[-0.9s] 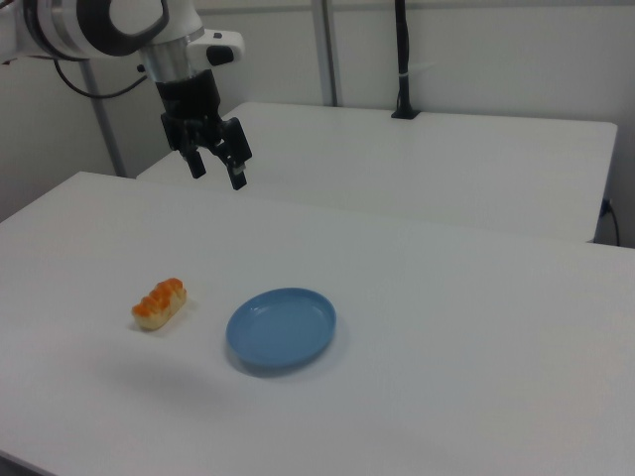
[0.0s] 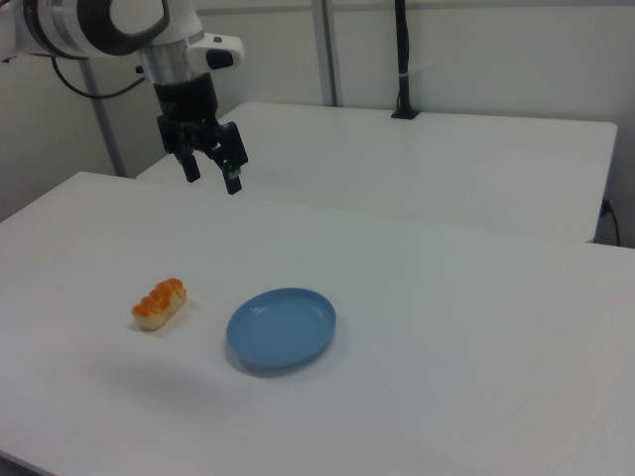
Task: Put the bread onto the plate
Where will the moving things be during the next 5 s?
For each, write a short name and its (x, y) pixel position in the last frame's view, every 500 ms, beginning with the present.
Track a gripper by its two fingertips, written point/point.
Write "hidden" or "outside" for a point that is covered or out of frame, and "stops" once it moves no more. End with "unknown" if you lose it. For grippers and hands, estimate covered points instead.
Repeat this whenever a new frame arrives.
orange-topped bread roll: (160, 303) (160, 303) (160, 303) (160, 303) (160, 303) (160, 303) (160, 303) (160, 303) (161, 300) (162, 298) (195, 292)
gripper: (234, 192)/(197, 182) (235, 192)/(197, 182) (235, 192)/(198, 182) (235, 192)/(198, 182) (232, 195)/(191, 187) (192, 209)/(149, 204) (177, 268)/(140, 261) (181, 292)/(146, 282) (167, 308)/(134, 299) (162, 310)/(150, 306) (190, 278)/(186, 276)

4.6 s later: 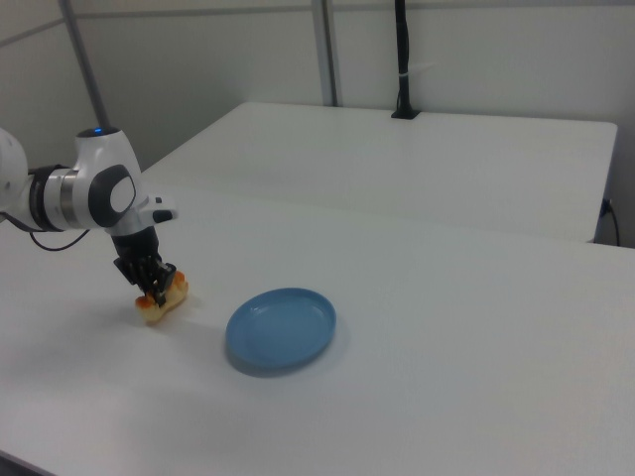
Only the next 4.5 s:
orange-topped bread roll: (163, 297) (203, 291) (244, 284) (272, 287) (282, 306) (289, 321) stops
gripper: (161, 305)/(154, 303) (204, 268)/(200, 266) (253, 270)/(248, 269) (277, 300)/(273, 299) (291, 329)/(284, 327) (310, 318)/(274, 310) (293, 260)/(258, 252) (260, 195)/(225, 187) (250, 177)/(207, 173) (243, 187)/(204, 179)

